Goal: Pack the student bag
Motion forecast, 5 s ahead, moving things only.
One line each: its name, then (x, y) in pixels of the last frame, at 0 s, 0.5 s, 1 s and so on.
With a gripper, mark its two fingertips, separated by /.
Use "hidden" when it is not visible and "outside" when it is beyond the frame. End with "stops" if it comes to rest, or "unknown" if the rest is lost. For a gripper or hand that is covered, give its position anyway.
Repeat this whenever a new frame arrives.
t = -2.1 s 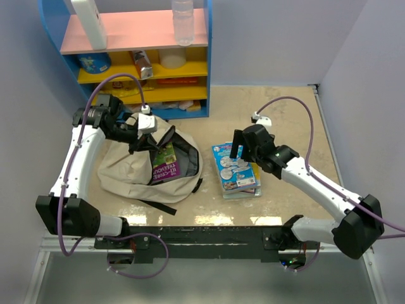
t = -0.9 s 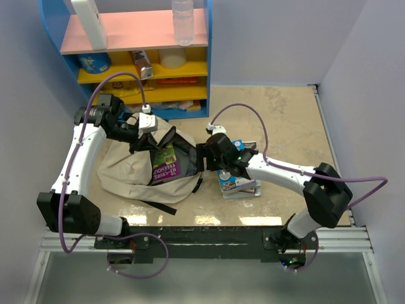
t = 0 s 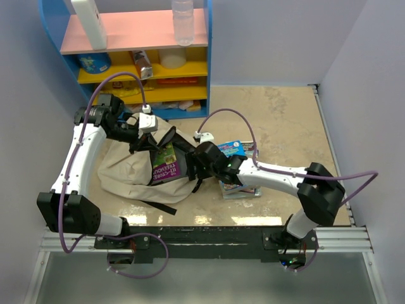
light blue book: (235, 165) (238, 163) (243, 161) (245, 160) (245, 160) (243, 159) (240, 157) stops
robot's right gripper: (188, 172)/(204, 168) (195, 165)/(212, 163) (202, 158)/(220, 158) (205, 148)/(224, 148) (249, 144)/(268, 151) (247, 152)/(261, 160) (260, 156)/(260, 156) (258, 153)/(270, 163) (248, 136)/(261, 145) (243, 132)/(253, 139) (226, 123)/(239, 125)

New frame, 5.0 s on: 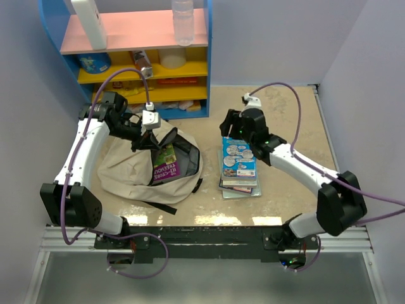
light blue book: (239, 156) (239, 156) (240, 157) (244, 159) (247, 161) (247, 161) (247, 160) (245, 154) (226, 152) (188, 159) (174, 157)
robot's right gripper: (221, 126)/(234, 127) (206, 141)/(216, 140) (211, 142)/(221, 142) (216, 144)/(227, 145) (219, 128)/(240, 131) (254, 150)/(272, 160) (250, 157)/(261, 168) (262, 158)/(264, 160) (226, 145)/(228, 146) (190, 151)/(191, 152) (176, 145)/(178, 146)

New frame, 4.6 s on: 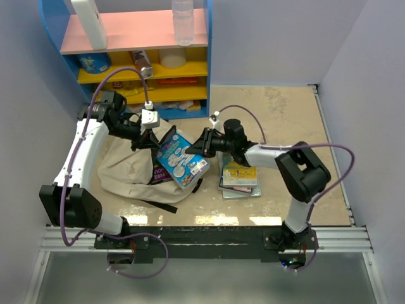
light blue book: (183, 160) (173, 157) (167, 156) (165, 157) (161, 158) (156, 159) stops
robot's right gripper: (186, 152)/(188, 153) (175, 143)/(177, 144) (164, 149)/(171, 152) (186, 156)/(187, 156) (180, 166)/(180, 166) (169, 166)/(170, 166) (184, 137)/(202, 138) (201, 156)/(217, 158) (206, 158)/(222, 160) (232, 126)/(251, 134) (252, 157)/(268, 168)

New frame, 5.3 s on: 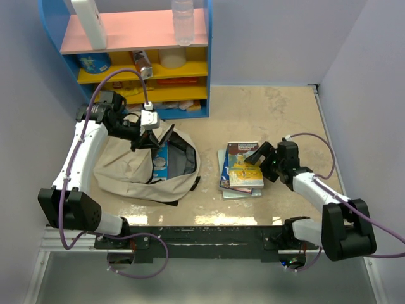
yellow book: (246, 165) (247, 165) (249, 156) (217, 155) (184, 154) (159, 152) (158, 153) (158, 153) (155, 153) stops
robot's right gripper: (246, 161)/(259, 172) (252, 162)/(254, 165) (254, 152)/(256, 155) (214, 147)/(217, 148) (182, 147)/(185, 149) (154, 146)/(164, 148) (165, 150)/(177, 151) (173, 153)/(177, 153) (167, 157)/(169, 157) (170, 160)/(172, 159) (168, 162)/(169, 162)

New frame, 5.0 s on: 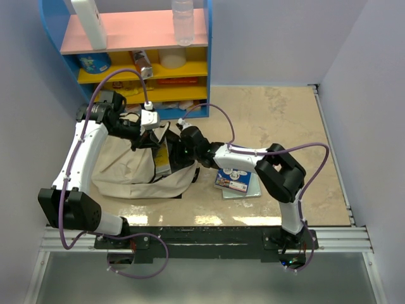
dark blue book: (235, 168) (235, 168) (235, 168) (237, 168) (239, 168) (239, 168) (239, 168) (239, 164) (218, 159) (193, 162) (178, 159)
robot's right gripper: (167, 162)/(169, 161) (174, 160)/(185, 160) (196, 156)/(205, 156) (211, 161)/(219, 161) (228, 145)/(245, 150) (249, 153)/(265, 163) (245, 147)/(255, 158) (251, 151)/(253, 153) (228, 133)/(230, 135) (183, 131)/(184, 132) (172, 140)/(173, 141)

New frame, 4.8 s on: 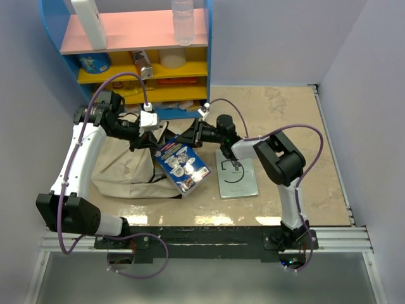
dark blue book: (181, 165) (173, 152) (164, 152) (158, 154) (158, 155) (152, 157) (148, 157) (145, 157) (144, 157) hidden hidden
robot's left gripper: (160, 145)/(160, 145) (159, 145)/(159, 145) (159, 144)/(159, 144) (159, 146)/(159, 146) (159, 146)/(159, 146) (159, 146)/(159, 146) (159, 146)/(159, 146) (160, 146)/(160, 146) (160, 119)/(161, 133) (212, 151)/(209, 166) (220, 163)/(222, 178)
robot's right gripper: (175, 141)/(175, 142) (166, 127)/(167, 128) (158, 127)/(160, 129) (160, 143)/(170, 146) (179, 148)/(179, 148) (169, 169)/(169, 169) (161, 171)/(161, 171) (158, 166)/(161, 165) (217, 134)/(231, 136) (245, 152)/(262, 159) (247, 167)/(263, 175)

